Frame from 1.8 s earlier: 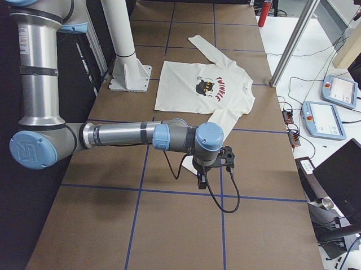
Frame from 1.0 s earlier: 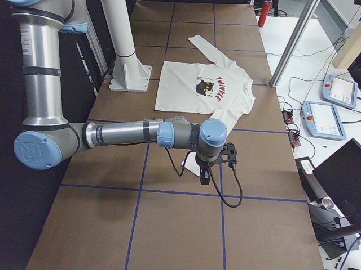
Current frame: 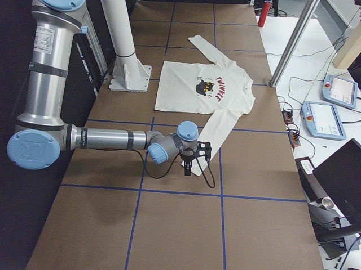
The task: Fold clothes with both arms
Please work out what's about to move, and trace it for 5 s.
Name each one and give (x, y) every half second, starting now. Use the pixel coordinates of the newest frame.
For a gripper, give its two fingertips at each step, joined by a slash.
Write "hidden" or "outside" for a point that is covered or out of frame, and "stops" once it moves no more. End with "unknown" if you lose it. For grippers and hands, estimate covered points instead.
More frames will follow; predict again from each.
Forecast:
white long-sleeve printed shirt: (207, 93) (207, 93) (207, 93) (207, 93) (207, 93) (207, 91) (207, 87) (206, 85) stops
robot's right gripper: (188, 157)/(188, 173) (189, 160)/(190, 175) (189, 162)/(189, 176) (189, 165)/(190, 170) (194, 158)/(194, 159) (215, 128)/(215, 129) (234, 80)/(234, 80) (225, 54)/(225, 54) (215, 51)/(215, 51) (208, 49)/(210, 54) (210, 49)/(213, 60)

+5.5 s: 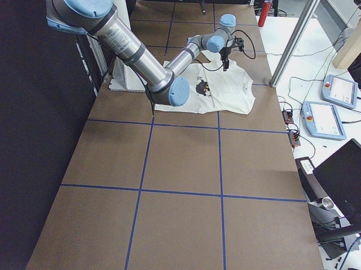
robot's left gripper: (203, 10)/(204, 15) (191, 30)/(195, 34) (190, 35)/(194, 40) (190, 35)/(194, 40) (191, 36)/(194, 40) (192, 37)/(193, 40) (192, 38)/(194, 39) (194, 37)/(194, 37) (204, 34)/(204, 34) (218, 39)/(218, 39) (219, 51)/(219, 51)
robot's right gripper: (222, 61)/(224, 71) (232, 81)/(236, 92) (234, 90)/(239, 102) (234, 90)/(238, 102) (233, 89)/(238, 101) (233, 89)/(238, 101) (233, 90)/(238, 101) (233, 91)/(237, 103) (227, 107)/(230, 120) (219, 122)/(220, 136) (218, 123)/(219, 137)

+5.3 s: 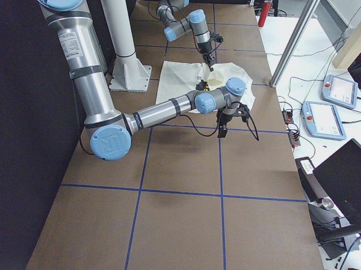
robot's left gripper: (212, 71)/(212, 72) (208, 90)/(208, 90) (204, 94)/(207, 96) (202, 85)/(206, 90) (200, 63)/(200, 70) (194, 45)/(192, 51) (192, 42)/(190, 49) stops
robot's right gripper: (218, 123)/(219, 137) (218, 123)/(219, 137) (218, 123)/(219, 137) (216, 114)/(216, 128) (204, 101)/(203, 114) (183, 97)/(181, 109) (164, 96)/(161, 106) (161, 100)/(158, 110) (160, 104)/(156, 114) (158, 107)/(156, 114) (156, 108)/(156, 109)

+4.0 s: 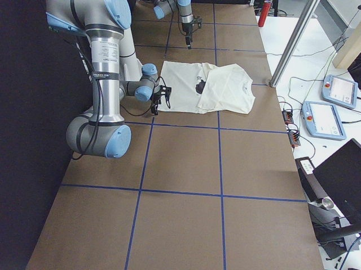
robot's left gripper: (191, 43)/(190, 49) (191, 43)/(190, 49) (191, 43)/(190, 49) (190, 44)/(189, 50) (174, 52)/(175, 58) (165, 58)/(167, 63) (165, 61)/(167, 65) (166, 62)/(166, 65) (166, 62)/(166, 64) (166, 62)/(166, 62) (159, 54)/(159, 55)
robot's right gripper: (160, 104)/(157, 114) (158, 107)/(156, 114) (156, 108)/(156, 109) (157, 105)/(157, 105) (160, 101)/(160, 102) (161, 101)/(161, 101) (161, 101)/(161, 101) (162, 101)/(162, 101) (162, 101)/(162, 101) (162, 101)/(162, 101) (157, 97)/(157, 98)

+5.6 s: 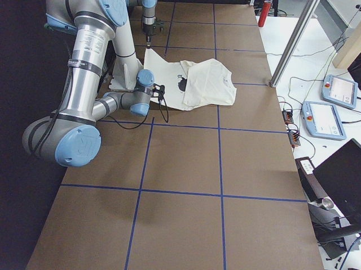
white long-sleeve printed shirt: (189, 83) (193, 83) (197, 83) (201, 83) (205, 83) (207, 82) (209, 82) stops
robot's left gripper: (149, 49)/(149, 49) (158, 46)/(158, 46) (172, 41)/(172, 42) (186, 41)/(186, 41) (197, 45)/(198, 45) (209, 46)/(209, 46) (215, 50)/(215, 50) (216, 53)/(216, 53) (217, 54)/(217, 54) (218, 54)/(218, 55) (218, 49)/(220, 53)
robot's right gripper: (145, 98)/(145, 99) (156, 96)/(155, 96) (186, 82)/(186, 83) (213, 79)/(213, 79) (223, 89)/(223, 89) (232, 91)/(232, 91) (237, 92)/(237, 92) (237, 98)/(237, 99) (236, 100)/(236, 101) (234, 99)/(234, 101) (236, 95)/(235, 105)

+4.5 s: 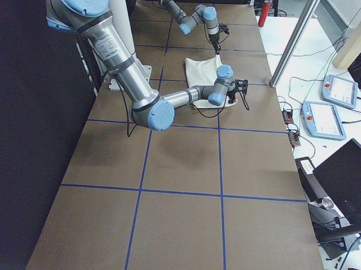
white long-sleeve printed shirt: (210, 83) (210, 83) (210, 83) (210, 83) (210, 83) (210, 83) (210, 83) (210, 83) (210, 83) (210, 83) (201, 87)
robot's left gripper: (218, 54)/(218, 55) (218, 49)/(220, 53) (217, 40)/(220, 46) (215, 39)/(218, 45) stops
robot's right gripper: (234, 99)/(234, 101) (236, 95)/(235, 105) (218, 96)/(218, 109) (204, 99)/(204, 111) (198, 99)/(198, 111) (191, 105)/(191, 106) (178, 106)/(178, 106) (190, 94)/(190, 101) (200, 93)/(200, 105) (198, 100)/(198, 110) (197, 106)/(197, 106)

